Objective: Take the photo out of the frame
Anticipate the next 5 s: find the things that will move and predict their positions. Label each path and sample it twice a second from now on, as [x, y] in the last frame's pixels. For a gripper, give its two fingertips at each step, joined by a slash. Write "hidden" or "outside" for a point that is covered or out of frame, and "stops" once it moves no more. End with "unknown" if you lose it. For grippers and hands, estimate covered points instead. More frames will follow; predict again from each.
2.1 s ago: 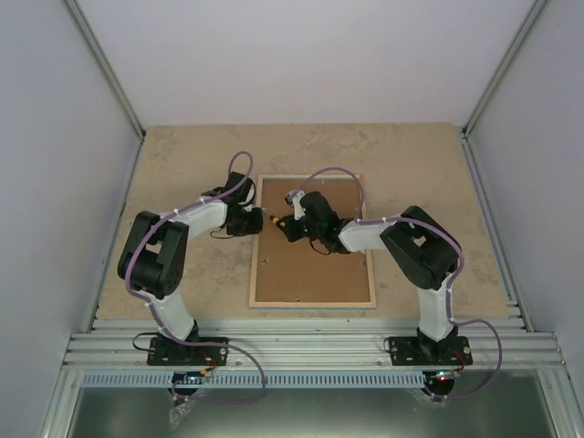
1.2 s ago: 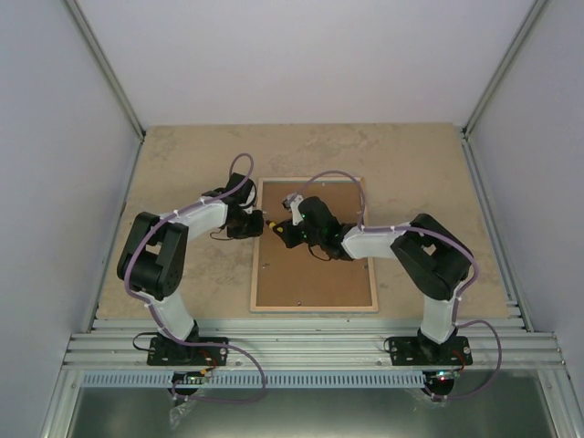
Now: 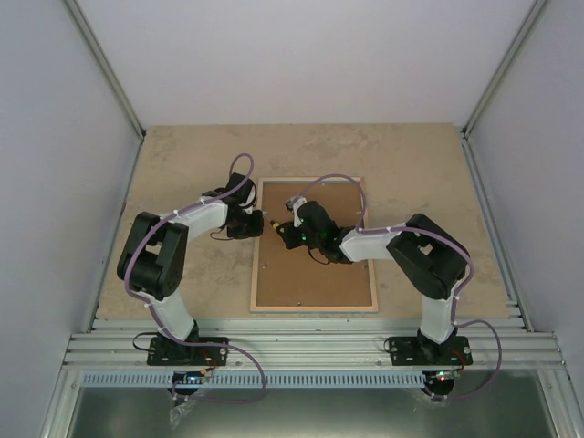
yellow and black screwdriver: [276, 224] [275, 224] [275, 224] [275, 223] [285, 214] [288, 206] [282, 220] [279, 223] stops
robot's right gripper: [278, 229]/[281, 228] [276, 229]/[280, 228] [277, 228]/[280, 227] [277, 226]/[281, 225] [284, 224]/[288, 223] [290, 210]/[294, 209] [283, 224]/[287, 223] [281, 227]/[285, 226] stops

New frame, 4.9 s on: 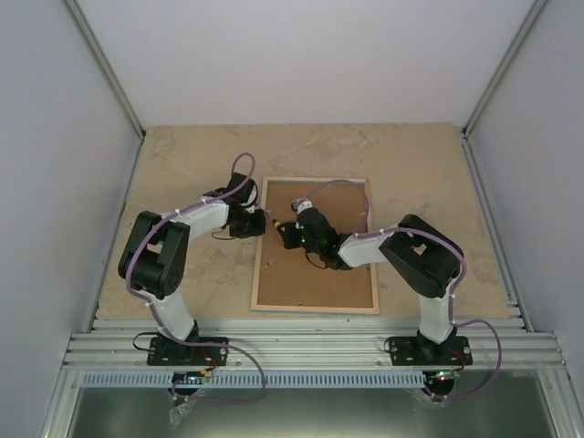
wooden picture frame: [316, 239] [316, 238] [319, 238] [320, 239] [320, 239] [320, 239] [320, 239] [315, 238] [307, 236] [286, 232] [285, 232]
yellow and black screwdriver: [277, 224] [277, 223] [275, 212] [280, 208] [283, 219] [283, 222] [284, 220] [303, 210] [329, 197] stops
robot's left gripper: [259, 232]/[264, 232] [260, 232]/[265, 231] [262, 231]/[266, 231] [264, 233]/[268, 232] [264, 233]/[268, 232] [264, 233]/[268, 232] [264, 233]/[268, 232] [263, 233]/[267, 232] [252, 239]/[256, 237] [235, 259]/[239, 255] [228, 244]/[243, 231]
robot's right gripper: [279, 227]/[283, 226] [278, 226]/[282, 226] [278, 221]/[282, 221] [280, 210]/[284, 210] [286, 225]/[290, 224] [284, 226]/[288, 226] [286, 225]/[290, 224] [304, 207]/[309, 207] [331, 201]/[336, 200] stops

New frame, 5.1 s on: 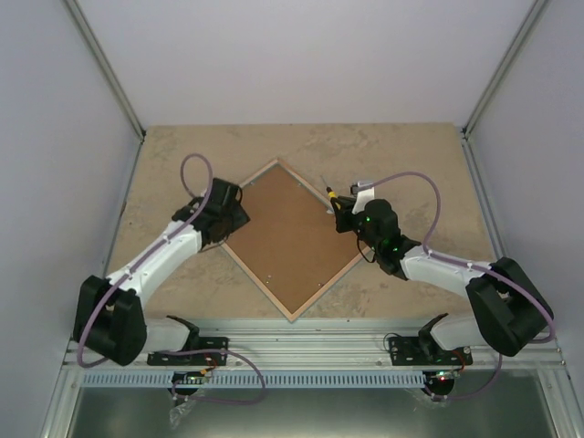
wooden picture frame: [285, 232] [285, 232] [285, 232] [285, 232] [287, 230] [292, 227] [304, 230] [317, 234] [318, 235] stops
yellow and black screwdriver: [331, 194] [329, 194] [329, 195] [328, 195] [328, 195] [328, 195] [323, 195] [319, 195] [304, 202] [284, 218] [281, 221]
robot's left gripper: [223, 226]/[241, 214] [214, 196]/[240, 196] [226, 187]/[246, 191] [232, 188]/[242, 190] [232, 190]/[239, 191] [227, 206]/[232, 206] [232, 223]/[239, 222] [246, 228]/[255, 226] [237, 220]/[251, 218] [243, 227]/[252, 227] [248, 229]/[253, 229]
robot's right gripper: [333, 199]/[337, 198] [331, 200]/[335, 199] [330, 200]/[334, 199] [329, 201]/[334, 200] [329, 201]/[334, 200] [328, 201]/[333, 200] [326, 200]/[330, 199] [321, 200]/[325, 199] [308, 205]/[311, 203] [286, 221]/[290, 219] [284, 225]/[287, 223]

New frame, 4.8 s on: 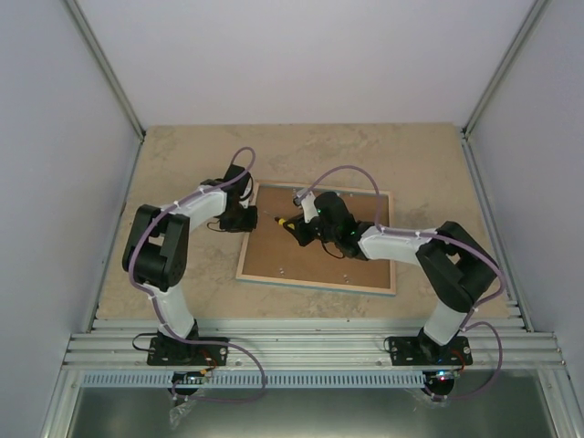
wooden picture frame: [320, 235] [324, 235] [327, 235] [328, 235] [328, 235] [328, 235] [328, 235] [328, 235] [325, 234] [320, 230] [309, 225]
yellow and black screwdriver: [282, 221] [280, 222] [278, 222] [276, 220] [276, 220] [276, 222] [277, 225] [281, 231] [296, 221] [311, 210] [319, 206]
robot's left gripper: [247, 229]/[251, 229] [253, 230]/[257, 230] [253, 230]/[258, 230] [254, 230]/[258, 230] [254, 230]/[258, 230] [253, 230]/[258, 230] [253, 230]/[258, 230] [253, 230]/[258, 230] [253, 230]/[258, 230] [247, 231]/[252, 230] [236, 245]/[240, 243]
robot's right gripper: [284, 224]/[288, 222] [281, 224]/[285, 222] [279, 223]/[283, 221] [278, 223]/[281, 221] [278, 224]/[282, 222] [278, 225]/[282, 222] [279, 228]/[282, 225] [284, 234]/[288, 231] [295, 232]/[298, 230] [314, 214]/[318, 212] [324, 209]/[329, 207]

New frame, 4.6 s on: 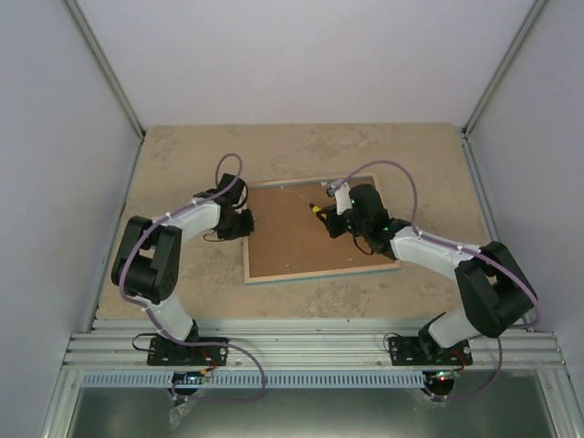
wooden picture frame: [315, 225] [306, 225] [304, 224] [304, 224] [304, 224] [305, 217] [307, 207] [309, 202] [309, 208] stops
yellow and black screwdriver: [316, 209] [321, 205] [323, 203] [323, 203] [324, 203] [324, 203] [324, 203] [318, 207] [301, 216] [284, 223] [278, 227]
robot's left gripper: [244, 233]/[248, 232] [237, 252]/[241, 249] [237, 249]/[247, 241] [233, 202]/[255, 202] [230, 200]/[249, 205] [231, 205]/[245, 209] [241, 208]/[246, 210] [242, 226]/[247, 227] [247, 238]/[251, 238] [250, 242]/[255, 241] [251, 242]/[255, 242]
robot's right gripper: [318, 213]/[322, 211] [325, 208]/[329, 207] [325, 208]/[329, 206] [326, 207]/[330, 205] [326, 207]/[330, 205] [326, 208]/[330, 206] [326, 208]/[330, 206] [324, 209]/[328, 207] [303, 220]/[307, 218] [286, 228]/[289, 226] [279, 233]/[282, 230]

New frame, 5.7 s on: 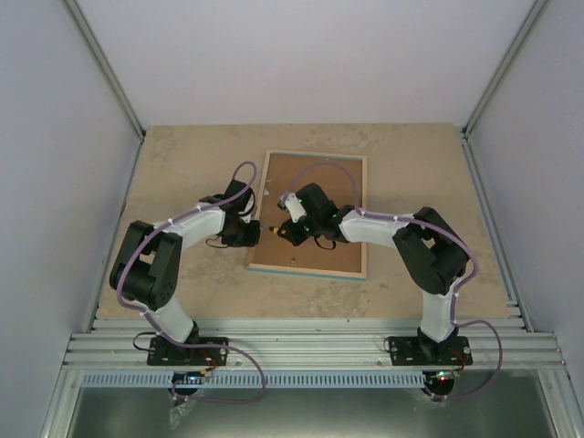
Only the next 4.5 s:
robot's left gripper: [251, 242]/[256, 242] [251, 243]/[255, 243] [250, 243]/[255, 243] [250, 243]/[255, 243] [250, 243]/[255, 243] [250, 243]/[255, 243] [250, 243]/[255, 243] [250, 243]/[255, 243] [250, 243]/[255, 243] [245, 228]/[260, 226]
robot's right gripper: [279, 234]/[282, 231] [279, 235]/[282, 232] [278, 238]/[281, 235] [278, 242]/[281, 238] [286, 241]/[289, 238] [287, 242]/[290, 239] [281, 241]/[284, 239] [282, 241]/[285, 239] [284, 240]/[287, 237] [290, 231]/[293, 228]

